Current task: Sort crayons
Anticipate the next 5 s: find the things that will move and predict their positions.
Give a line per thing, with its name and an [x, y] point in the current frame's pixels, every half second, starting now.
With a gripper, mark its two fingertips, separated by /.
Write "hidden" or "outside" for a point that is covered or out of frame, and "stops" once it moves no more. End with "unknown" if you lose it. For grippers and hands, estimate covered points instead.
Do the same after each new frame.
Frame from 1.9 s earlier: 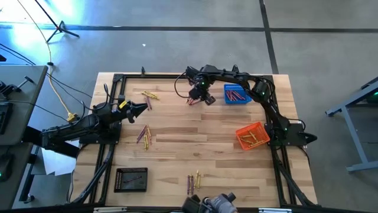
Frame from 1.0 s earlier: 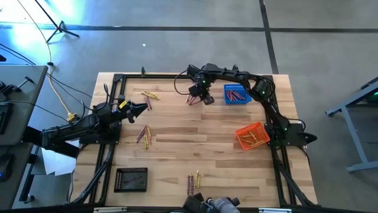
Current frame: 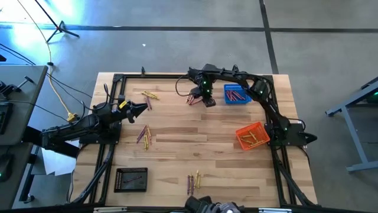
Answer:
robot's right gripper: [207, 107]/[206, 104] [203, 99]/[202, 95] [197, 100]/[195, 96] [198, 97]/[195, 95] [194, 96]/[191, 94] [196, 97]/[193, 94] [198, 96]/[195, 93] [201, 97]/[198, 94] [202, 100]/[200, 97] [202, 98]/[200, 96] [201, 96]/[200, 95]

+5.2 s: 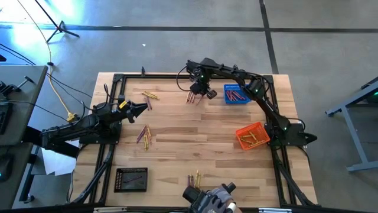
red crayon: [200, 99] [198, 98] [198, 98] [204, 96] [208, 94] [207, 88] [201, 78] [191, 78] [209, 88] [226, 91] [229, 91]
robot's right gripper: [202, 96]/[201, 95] [203, 98]/[202, 97] [204, 99]/[204, 99] [207, 98]/[207, 98] [214, 93]/[214, 93] [216, 88]/[216, 88] [206, 80]/[206, 80] [196, 79]/[196, 79] [210, 89]/[210, 89] [229, 91]/[229, 91] [234, 92]/[234, 91]

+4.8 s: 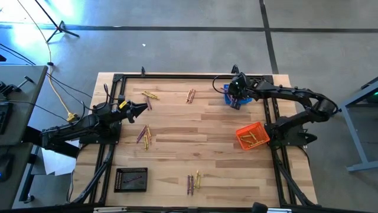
red crayon: [227, 90] [230, 92] [233, 93] [234, 95] hidden hidden hidden [234, 95] hidden hidden hidden
robot's left gripper: [147, 105]/[148, 106] [147, 105]/[148, 106] [147, 105]/[148, 106] [147, 105]/[148, 106] [146, 103]/[147, 104] [144, 98]/[144, 99] [146, 98]/[146, 99] [170, 95]/[171, 98] [178, 92]/[180, 94] [184, 93]/[186, 95] [187, 88]/[189, 90]
robot's right gripper: [232, 93]/[232, 93] [237, 95]/[239, 92] [231, 83]/[233, 80] [212, 85]/[214, 82] [214, 83]/[216, 80] [223, 78]/[226, 75] [224, 82]/[227, 79] [229, 79]/[232, 77] [232, 88]/[235, 86] stops

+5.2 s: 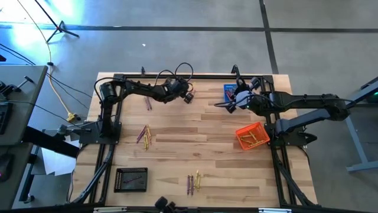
pink crayon: hidden hidden hidden [196, 98] [201, 99] [206, 100] [210, 101] [213, 102] stops
orange crayon: [190, 96] [190, 96] hidden hidden hidden hidden hidden [217, 101] [221, 103] [224, 101] [224, 99]
light orange crayon: [191, 96] [191, 96] hidden [203, 99] [212, 101] [218, 103] [220, 103] stops
dark red crayon: [193, 97] [193, 97] hidden [204, 99] [214, 101] [220, 102] [222, 102] stops
robot's left gripper: [183, 87]/[185, 89] [185, 88]/[188, 89] [187, 90]/[190, 92] [186, 92]/[189, 94] [184, 93]/[187, 95] [184, 95]/[184, 95] [211, 98]/[211, 98] [218, 101]/[218, 101] [222, 105]/[222, 105] [224, 100]/[224, 100] [224, 97]/[224, 97]
robot's right gripper: [230, 89]/[232, 86] [229, 89]/[232, 87] [227, 92]/[230, 90] [227, 92]/[230, 90] [227, 92]/[230, 90] [229, 93]/[232, 91] [237, 99]/[240, 97] [240, 102]/[243, 100] [239, 112]/[242, 110] [236, 115]/[239, 113] [236, 113]/[239, 112]

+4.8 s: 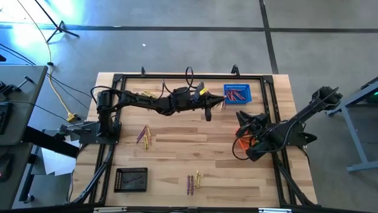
orange crayon: [224, 99] [223, 99] [219, 95] [216, 87] [216, 87] [218, 88] [220, 89] [220, 89] hidden hidden hidden
robot's left gripper: [224, 97]/[224, 97] [223, 97]/[223, 97] [219, 93]/[219, 93] [213, 84]/[213, 84] [215, 85]/[215, 85] [218, 88]/[218, 88] [219, 89]/[219, 89] [220, 90]/[220, 90] [219, 89]/[220, 92] [214, 87]/[216, 91] [211, 86]/[213, 89]
robot's right gripper: [237, 112]/[239, 111] [229, 116]/[231, 115] [217, 115]/[219, 112] [216, 102]/[217, 99] [213, 94]/[214, 91] [212, 97]/[214, 91] [212, 94]/[214, 88] [213, 90]/[213, 89] [223, 84]/[224, 84] [243, 130]/[243, 130] [246, 137]/[248, 136]

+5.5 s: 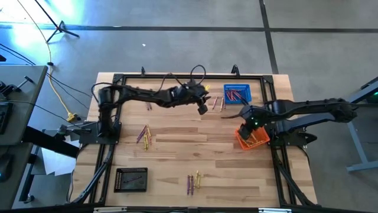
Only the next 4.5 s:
pink crayon: [215, 103] [215, 103] [215, 103] hidden hidden hidden hidden hidden hidden [233, 93]
robot's left gripper: [209, 93]/[210, 97] [207, 96]/[209, 99] [194, 87]/[196, 90] [175, 81]/[177, 84] [163, 65]/[166, 68] [153, 55]/[156, 58] [151, 52]/[154, 54] [149, 52]/[153, 55] [149, 55]/[153, 58] [157, 59]/[160, 61]
robot's right gripper: [239, 131]/[241, 129] [229, 110]/[233, 107] [216, 103]/[220, 101] [213, 103]/[217, 102] [213, 102]/[216, 102] [213, 104]/[215, 105] [209, 104]/[212, 104] [206, 107]/[206, 106] [215, 94]/[215, 94] [236, 92]/[236, 92]

